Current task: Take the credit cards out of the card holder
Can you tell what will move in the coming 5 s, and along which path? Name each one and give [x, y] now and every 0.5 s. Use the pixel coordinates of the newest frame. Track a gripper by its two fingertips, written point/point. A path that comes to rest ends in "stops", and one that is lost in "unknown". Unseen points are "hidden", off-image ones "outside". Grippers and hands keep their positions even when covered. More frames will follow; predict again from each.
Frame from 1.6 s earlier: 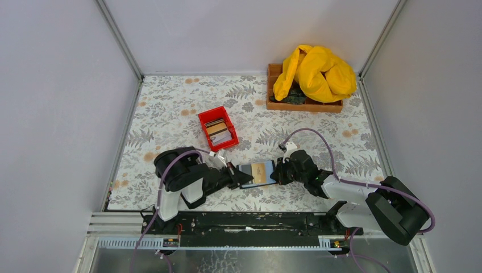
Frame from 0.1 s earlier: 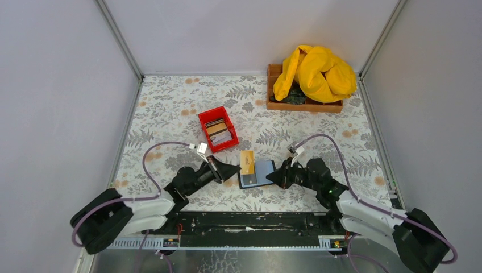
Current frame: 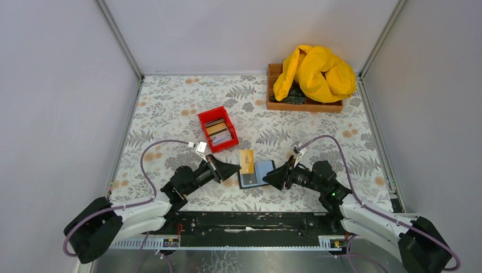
gold credit card: [247, 161] [250, 169] [252, 177] [254, 179] [254, 176] [251, 169] [250, 166] [240, 146] [222, 130] [221, 118] [224, 119]
robot's left gripper: [241, 166]/[241, 166] [243, 177]/[243, 177] [245, 181]/[245, 181] [247, 183]/[247, 183] [242, 175]/[244, 179] [243, 171]/[244, 177] [246, 175]/[246, 175] [236, 155]/[236, 155] [211, 135]/[211, 135] [219, 121]/[219, 121] [220, 119]/[220, 119]
robot's right gripper: [263, 178]/[267, 173] [259, 179]/[263, 171] [257, 174]/[260, 168] [258, 173]/[258, 173] [260, 172]/[260, 172] [258, 164]/[258, 164] [258, 164]/[258, 164] [264, 160]/[267, 154] [265, 162]/[270, 158] stops

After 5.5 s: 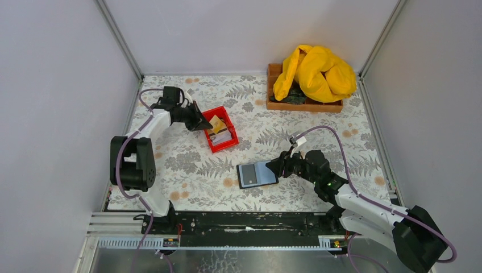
robot's left gripper: [211, 125]/[211, 125] [212, 123]/[212, 123] [213, 127]/[213, 126] [205, 125]/[208, 123] [218, 120]/[218, 120] [229, 137]/[236, 138] [208, 133]/[233, 133] [211, 120]/[231, 118] [211, 120]/[230, 116] [214, 152]/[232, 152] [213, 150]/[230, 150]
robot's right gripper: [266, 163]/[272, 160] [266, 164]/[271, 160] [266, 164]/[271, 160] [266, 164]/[271, 161] [269, 163]/[269, 163] [264, 169]/[273, 163] [246, 160]/[261, 149] [246, 164]/[261, 154] [244, 172]/[259, 161] [244, 172]/[258, 161] [239, 177]/[253, 165]

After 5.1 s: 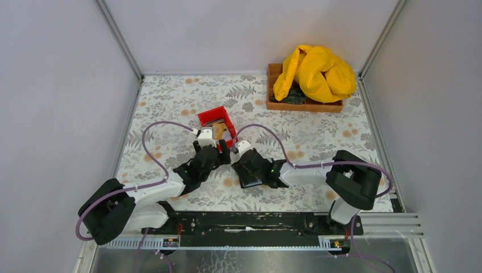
black and blue card holder: [257, 174] [252, 173] [252, 173] [252, 173] [250, 172] [247, 170] [247, 170] [246, 171] stops
robot's right gripper: [241, 175]/[252, 165] [245, 170]/[251, 165] [257, 161]/[261, 159] [271, 178]/[271, 178] [258, 186]/[258, 186] [246, 183]/[249, 181] [243, 173]/[259, 162] [243, 181]/[255, 169] [240, 181]/[252, 169] [235, 181]/[246, 168] [237, 181]/[247, 170]

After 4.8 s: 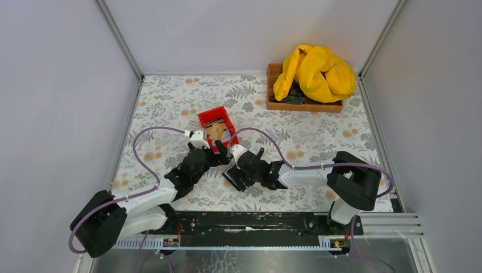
robot's left gripper: [213, 149]/[232, 149] [213, 149]/[231, 148] [213, 149]/[231, 149] [207, 148]/[226, 145] [201, 147]/[220, 143] stops
robot's right gripper: [236, 182]/[247, 169] [239, 179]/[245, 172] [241, 177]/[241, 177] [233, 179]/[242, 171] [232, 181]/[243, 170] [232, 182]/[242, 170] [230, 183]/[241, 171] [225, 186]/[235, 174] [228, 182]/[233, 176] stops

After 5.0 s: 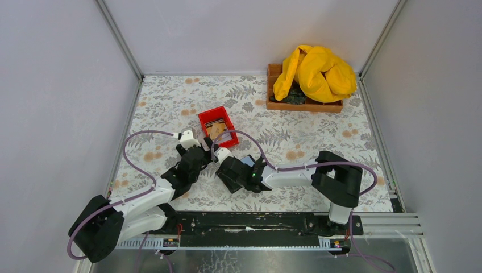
robot's left gripper: [200, 150]/[219, 145] [199, 151]/[218, 146] [199, 151]/[218, 146] [201, 151]/[220, 146] [224, 156]/[235, 156] [228, 178]/[241, 178] [224, 177]/[237, 175] [220, 175]/[233, 173] [223, 170]/[234, 167] [229, 171]/[238, 169] [226, 175]/[236, 172]
robot's right gripper: [227, 181]/[234, 173] [229, 179]/[233, 175] [231, 177]/[231, 177] [236, 168]/[236, 168] [260, 151]/[260, 151] [265, 159]/[265, 159] [265, 172]/[265, 172] [260, 170]/[260, 170] [244, 168]/[244, 168] stops

